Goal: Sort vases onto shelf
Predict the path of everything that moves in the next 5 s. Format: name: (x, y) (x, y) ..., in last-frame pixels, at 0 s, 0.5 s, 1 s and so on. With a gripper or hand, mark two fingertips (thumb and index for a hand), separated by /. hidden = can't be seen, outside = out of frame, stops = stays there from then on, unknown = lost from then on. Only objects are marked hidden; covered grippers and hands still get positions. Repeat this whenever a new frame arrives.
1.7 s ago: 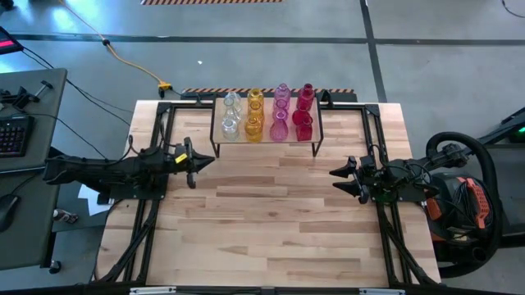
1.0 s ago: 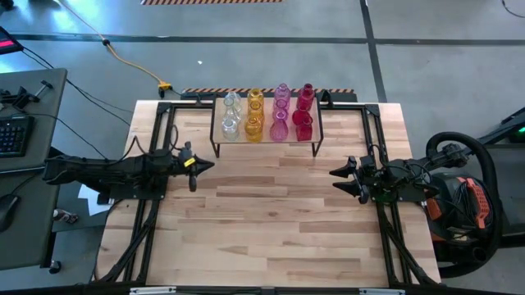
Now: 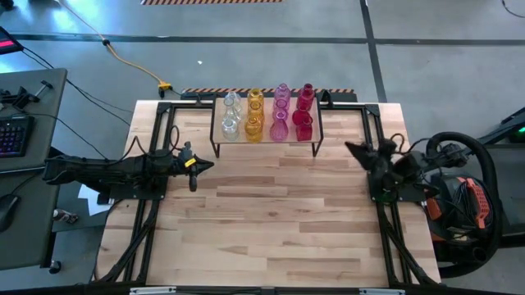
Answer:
robot's right gripper: (349, 151)/(345, 145) (365, 119)/(367, 115) (375, 87)/(384, 82) (352, 76)/(365, 71) (320, 79)/(332, 77) (301, 92)/(313, 89) (302, 102)/(314, 99) (309, 105)/(318, 102) (306, 103)/(314, 100) (303, 106)/(311, 103) (305, 108)/(313, 105)

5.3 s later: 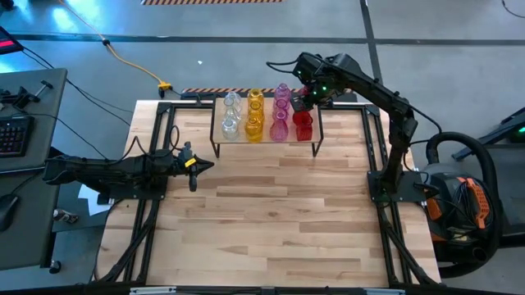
robot's right gripper: (306, 107)/(314, 104) (308, 107)/(316, 104) (308, 106)/(316, 103) (309, 101)/(316, 98) (319, 96)/(325, 90) (344, 98)/(348, 89) (351, 126)/(353, 116) (345, 140)/(347, 132) (331, 152)/(333, 145) stops

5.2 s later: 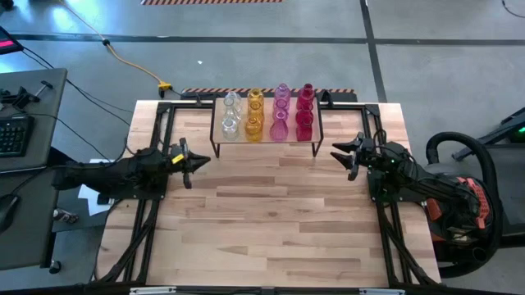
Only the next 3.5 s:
black-gloved hand: outside outside outside outside (0, 262)/(8, 248) (0, 239)/(7, 230) (0, 209)/(10, 197) (0, 209)/(11, 196)

